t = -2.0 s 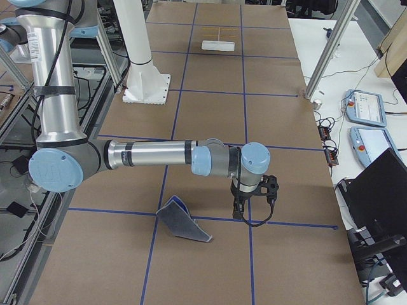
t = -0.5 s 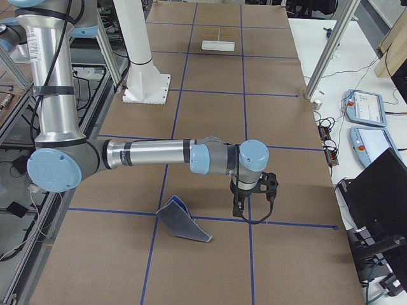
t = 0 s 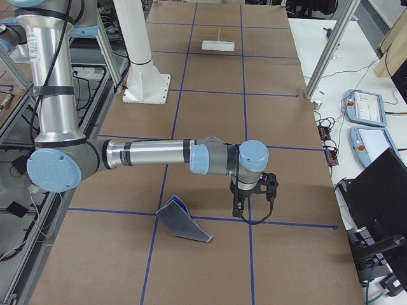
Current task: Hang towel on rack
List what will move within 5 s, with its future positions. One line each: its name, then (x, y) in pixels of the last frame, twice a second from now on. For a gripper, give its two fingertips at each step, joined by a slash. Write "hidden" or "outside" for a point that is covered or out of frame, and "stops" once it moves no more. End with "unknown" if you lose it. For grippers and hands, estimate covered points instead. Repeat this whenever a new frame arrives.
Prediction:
robot's right gripper: (237, 190)/(236, 212) (239, 189)/(237, 211) (239, 188)/(238, 210) (233, 191)/(232, 214) (230, 191)/(229, 213) (222, 200)/(222, 223) (214, 212)/(214, 235) (206, 213)/(206, 236) (201, 216)/(202, 237) (197, 223)/(198, 245) (198, 223)/(198, 244)

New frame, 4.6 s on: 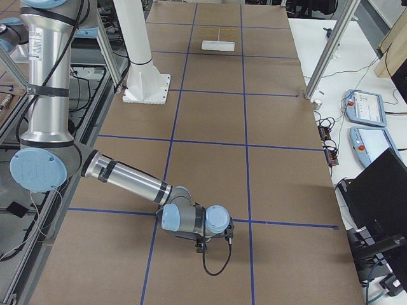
grey and blue towel: (182, 221) (182, 220) (182, 219) (188, 211) (209, 187) (226, 158) (235, 118) (234, 89) (225, 76) (222, 72) (221, 70)
robot's left gripper: outside outside outside outside outside/(247, 3) (252, 8)/(256, 13) (251, 23)/(258, 26) (247, 33)/(255, 35) (238, 43)/(246, 45) (227, 52)/(233, 54) (227, 56)/(235, 56)
robot's right gripper: (197, 223)/(198, 245) (197, 225)/(198, 242) (199, 228)/(199, 231) (205, 214)/(205, 215) (222, 183)/(222, 184) (240, 145)/(240, 145) (254, 99)/(255, 99) (240, 72)/(240, 72) (227, 60)/(227, 61) (224, 56)/(224, 56) (224, 54)/(224, 55)

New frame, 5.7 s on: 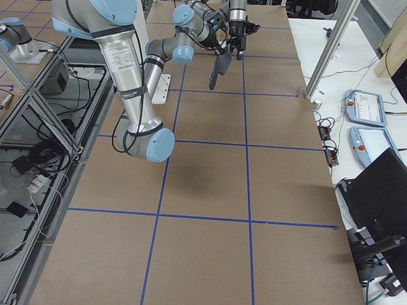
grey and blue towel: (220, 67) (221, 68) (222, 68) (222, 69) (222, 70) (222, 71) (225, 69) (232, 66) (232, 56) (232, 46) (231, 36)
robot's left gripper: (230, 62)/(239, 62) (229, 61)/(238, 61) (228, 61)/(236, 61) (229, 63)/(234, 63) (228, 63)/(231, 63) (229, 62)/(229, 62) (230, 60)/(230, 60) (236, 52)/(236, 52) (240, 44)/(240, 44) (239, 34)/(239, 34) (236, 23)/(236, 23)
robot's right gripper: (223, 53)/(223, 53) (223, 54)/(223, 55) (225, 54)/(225, 55) (225, 54)/(225, 54) (225, 55)/(226, 55) (225, 56)/(225, 56) (225, 56)/(226, 59) (222, 61)/(226, 74) (235, 83)/(241, 96) (251, 110)/(257, 126) (257, 137)/(260, 154)

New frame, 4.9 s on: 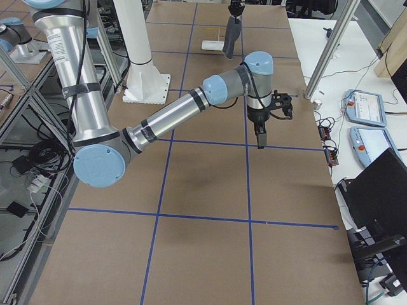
grey and blue towel: (231, 37) (227, 34) (224, 32) (222, 31) (221, 30) (220, 33) stops
robot's left gripper: (236, 24)/(236, 24) (233, 20)/(233, 20) (226, 18)/(227, 18) (222, 17)/(222, 17) (223, 19)/(224, 20) (227, 18)/(231, 23) (233, 10)/(235, 16) (236, 2)/(235, 9) outside/(235, 5) outside/(234, 1) outside/(233, 1)
robot's right gripper: (257, 133)/(261, 149) (254, 154)/(257, 171) (250, 155)/(252, 173) (247, 150)/(249, 170) (246, 150)/(248, 170) (244, 151)/(245, 171) (240, 159)/(239, 180) (232, 180)/(231, 202) (226, 192)/(226, 214) (233, 188)/(232, 210) (235, 185)/(234, 207)

